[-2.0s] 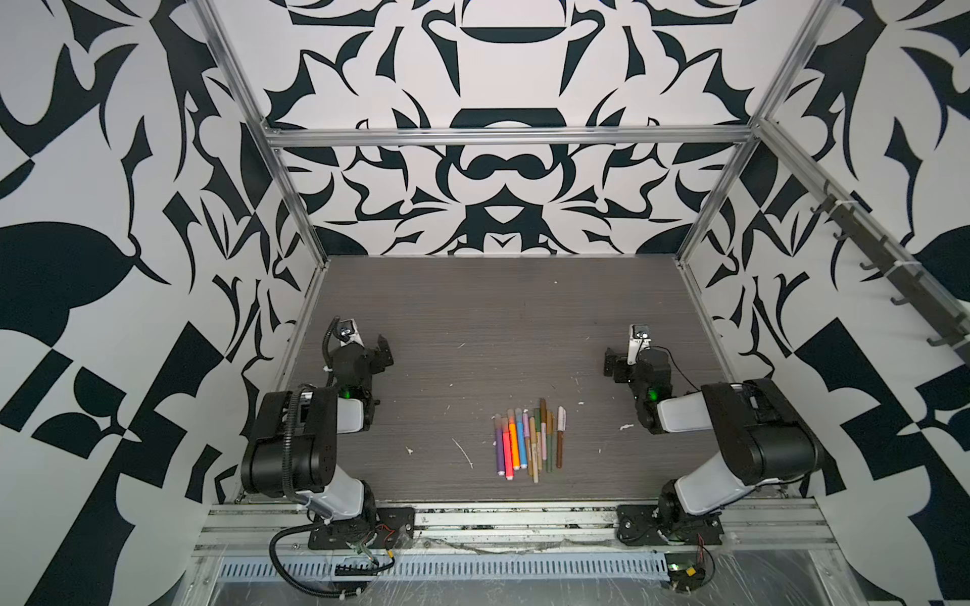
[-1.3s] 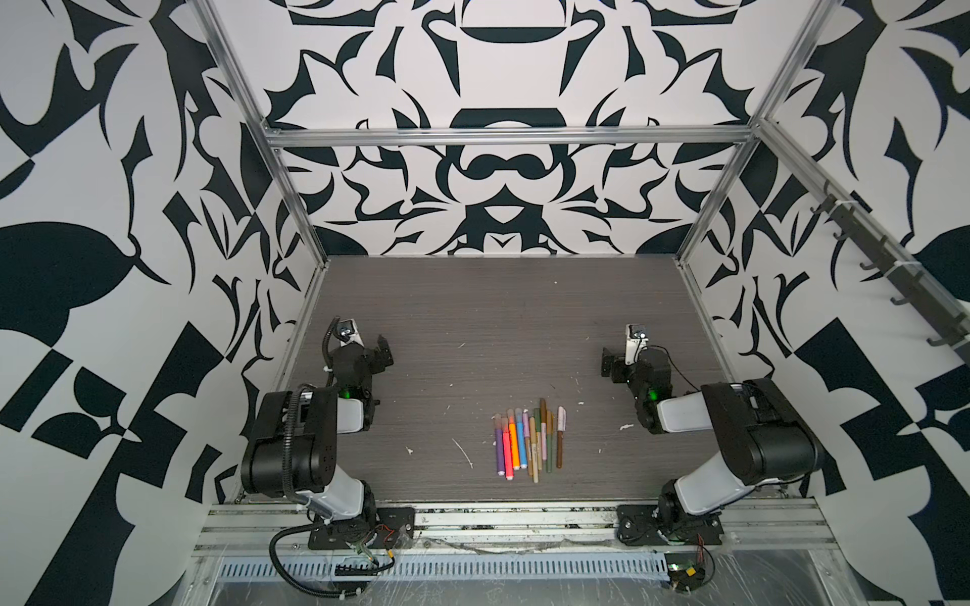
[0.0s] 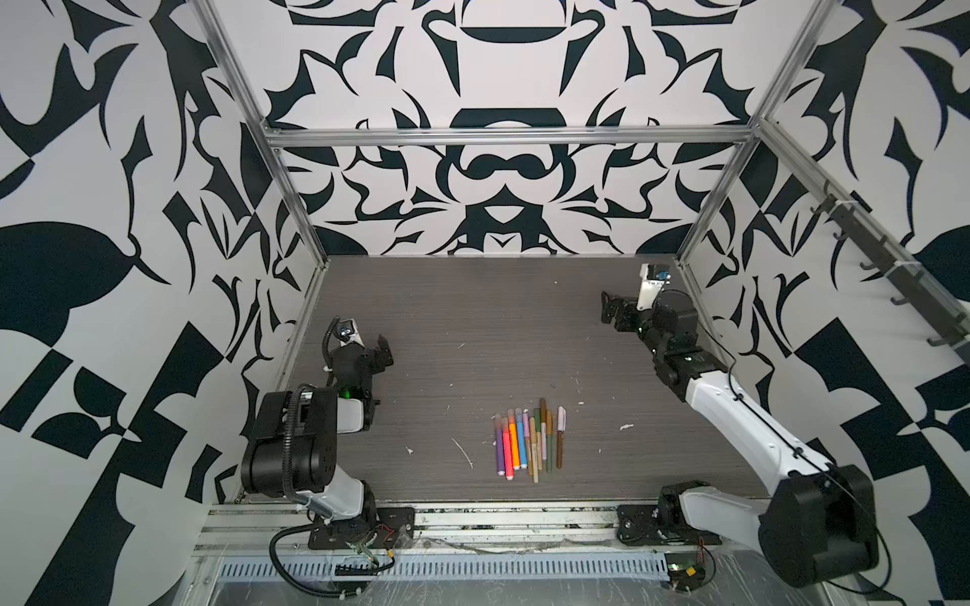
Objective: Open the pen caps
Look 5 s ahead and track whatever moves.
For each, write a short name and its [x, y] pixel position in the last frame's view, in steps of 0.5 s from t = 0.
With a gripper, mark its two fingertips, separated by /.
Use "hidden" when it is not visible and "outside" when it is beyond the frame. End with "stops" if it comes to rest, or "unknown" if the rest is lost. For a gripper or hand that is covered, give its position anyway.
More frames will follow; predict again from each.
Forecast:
brown pen: [561, 441] [561, 441] [561, 441] hidden hidden hidden hidden hidden [543, 403] [526, 401] [528, 400]
pale pink pen cap: [561, 418] [561, 418] [561, 418] hidden hidden hidden hidden hidden [537, 377] [518, 373] [521, 372]
robot's left gripper: [342, 347]/[379, 337] [342, 347]/[379, 337] [341, 347]/[379, 337] [429, 307]/[473, 315] [451, 313]/[492, 323] [464, 320]/[501, 330] [447, 321]/[486, 328] [447, 331]/[485, 329] [471, 346]/[498, 340] [501, 366]/[521, 359] [520, 376]/[533, 371]
robot's right gripper: [604, 294]/[642, 296] [588, 374]/[614, 382] [590, 418]/[607, 421] [573, 439]/[589, 438] [558, 447]/[574, 446] [555, 449]/[570, 449] [559, 454]/[569, 454] [572, 435]/[575, 435] [542, 414]/[544, 414] [524, 407]/[526, 406] [530, 406]/[533, 406]

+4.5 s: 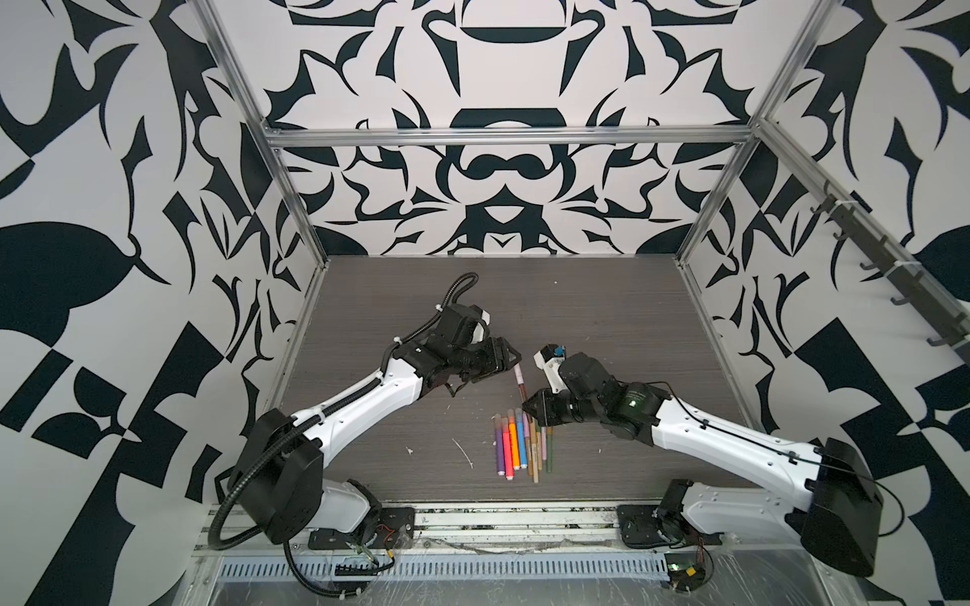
brown pen: [526, 401] [528, 400] [530, 398] [532, 395] [531, 387] [539, 399] [548, 405] [558, 366] [544, 345] stops
pale pink pen cap: [518, 373] [521, 372] [524, 372] [526, 368] [524, 353] [503, 324] [490, 327] [496, 342] [502, 342] stops
robot's left gripper: [501, 366]/[521, 359] [520, 376]/[533, 371] [529, 371]/[533, 370] [531, 368]/[534, 366] [529, 366]/[532, 364] [487, 299]/[490, 297] [484, 328]/[487, 326] [499, 340]/[503, 339] [505, 341]/[508, 340] stops
robot's right gripper: [524, 407]/[526, 406] [530, 406]/[533, 406] [528, 406]/[540, 404] [526, 395]/[536, 395] [527, 397]/[529, 397] [539, 422]/[541, 423] [541, 422]/[544, 422] [558, 368]/[561, 369] [535, 345]/[538, 346] stops

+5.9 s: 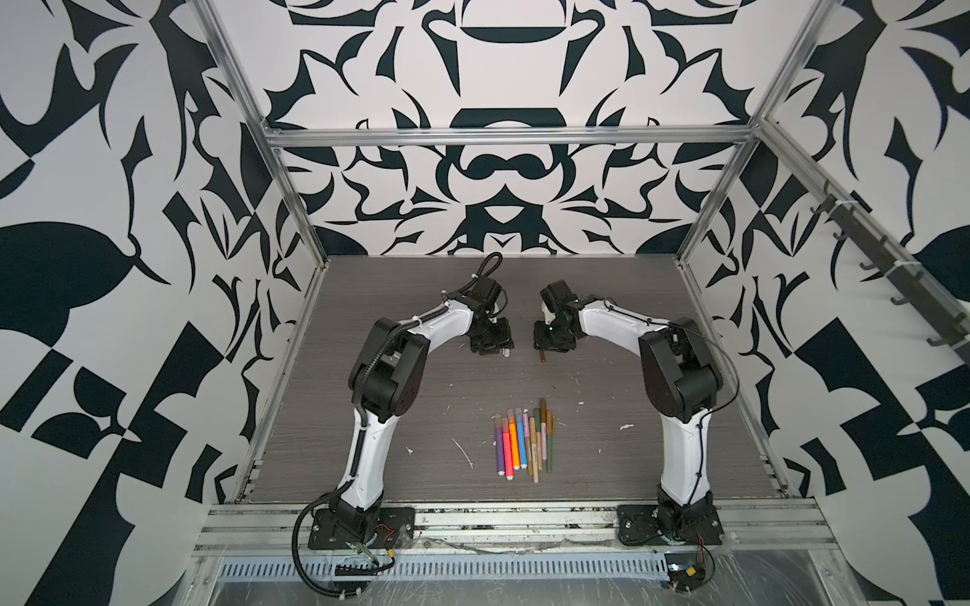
ochre pen cap: [550, 421] hidden hidden hidden hidden hidden hidden hidden hidden hidden [571, 389]
robot's left gripper: [500, 350]/[514, 346] [484, 354]/[497, 350] [478, 367]/[490, 363] [479, 372]/[491, 368] [479, 370]/[491, 366] [482, 368]/[493, 364] [481, 371]/[492, 367] [481, 373]/[492, 369] [480, 373]/[492, 369] [481, 374]/[492, 370] [491, 382]/[502, 378]
robot's right gripper: [536, 345]/[548, 346] [553, 375]/[565, 374] [555, 454]/[566, 452] [550, 459]/[561, 457] [546, 452]/[557, 451] [546, 457]/[557, 456] [541, 455]/[552, 454] [548, 458]/[557, 457] [559, 453]/[568, 452] [553, 454]/[562, 453] [572, 439]/[575, 438]

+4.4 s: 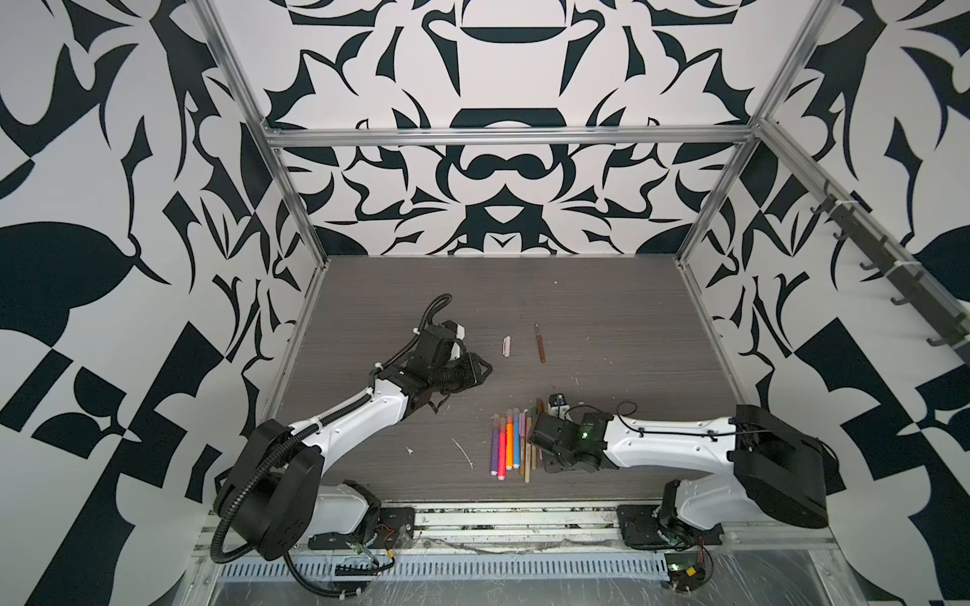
green pen: hidden hidden [555, 420] [546, 421] [545, 420] [544, 420] [540, 416] [536, 413] [532, 409] stops
ochre pen cap: hidden [571, 389] [548, 396] [538, 397] [539, 397] [540, 397] [535, 393] [529, 389] stops
robot's left gripper: [481, 373]/[492, 369] [488, 381]/[499, 376] [515, 383]/[526, 378] [532, 390]/[541, 384] [539, 391]/[547, 385] [543, 388]/[544, 388] [536, 378]/[538, 377] [529, 377]/[532, 376] stops
robot's right gripper: [553, 455]/[563, 454] [570, 443]/[573, 442] [554, 428]/[556, 428] [543, 426]/[546, 426] [544, 424]/[547, 424] [543, 422]/[546, 422] [551, 411]/[561, 411] [541, 412]/[550, 411] [528, 413]/[538, 412] [526, 407]/[528, 406] [526, 405]/[528, 405]

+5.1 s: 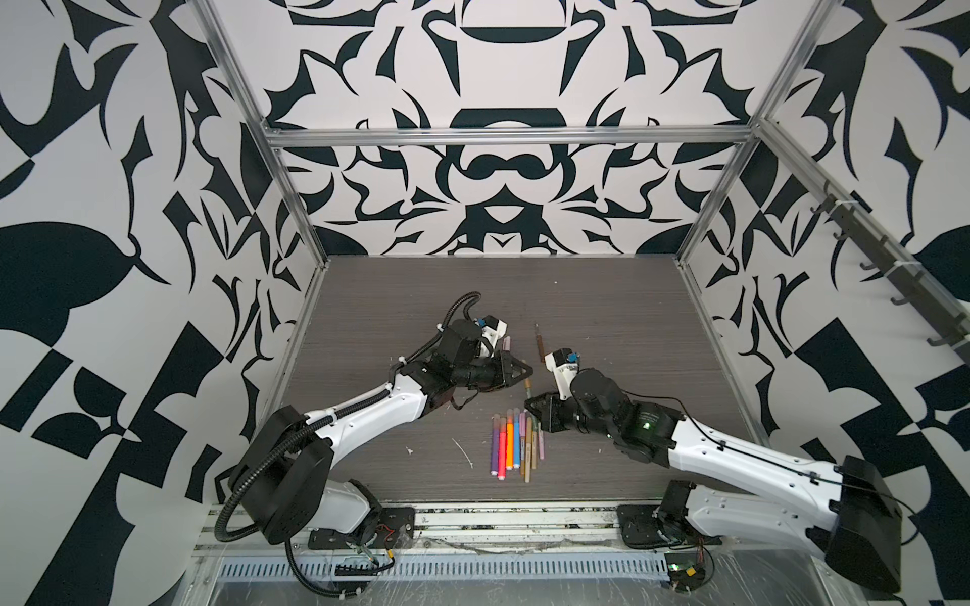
green pen: [530, 406] [527, 421] [549, 432] [570, 371] [549, 335] [552, 339] [550, 341] [548, 341] [546, 341] [539, 341] [536, 343]
ochre pen cap: [527, 385] [494, 339] [471, 317] [473, 335] [485, 339] [487, 343] stops
robot's left gripper: [526, 371]/[529, 370] [495, 333]/[498, 332] [470, 310]/[473, 309] [472, 331]/[475, 330] [484, 336]/[487, 335] stops
robot's right gripper: [526, 405]/[528, 405] [526, 431]/[528, 431] [548, 437]/[550, 437] [569, 379]/[571, 380] [550, 340]/[552, 341] [551, 345]/[553, 345] [547, 344]/[549, 344] [543, 342]/[550, 344] stops

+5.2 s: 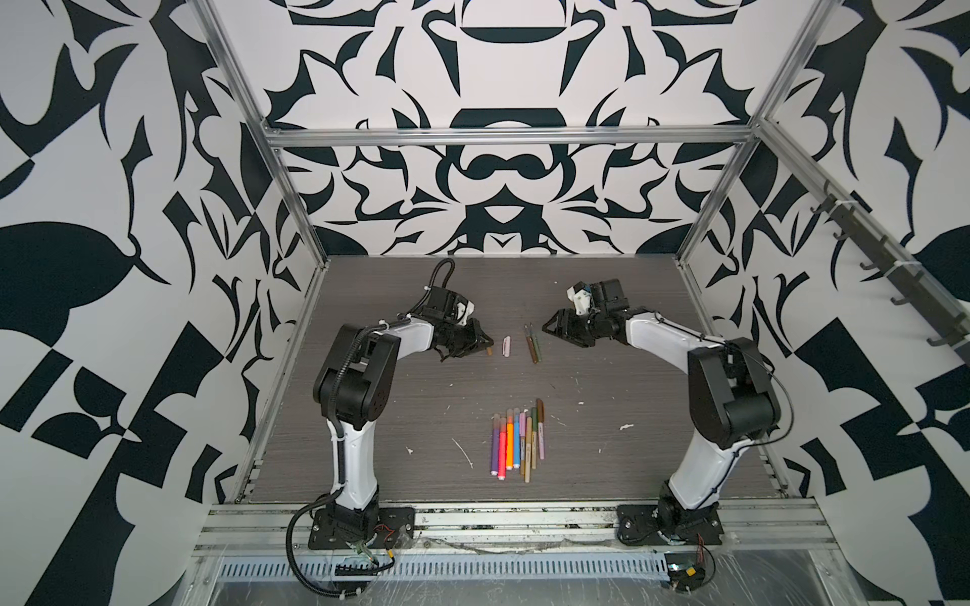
robot's left gripper: [490, 345]/[493, 344] [493, 348]/[498, 345] [498, 347]/[504, 343] [497, 348]/[504, 344] [492, 358]/[499, 354] [480, 366]/[488, 361] [445, 344]/[474, 332] [429, 325]/[461, 311] [423, 322]/[453, 306] [428, 323]/[459, 308] [439, 328]/[470, 316]
robot's right gripper: [543, 329]/[557, 335] [564, 362]/[580, 367] [567, 368]/[584, 373] [568, 369]/[585, 374] [538, 406]/[556, 404] [531, 436]/[550, 430] [535, 441]/[554, 436] [537, 442]/[557, 437] [541, 446]/[560, 442] [548, 447]/[562, 444] [552, 444]/[559, 443]

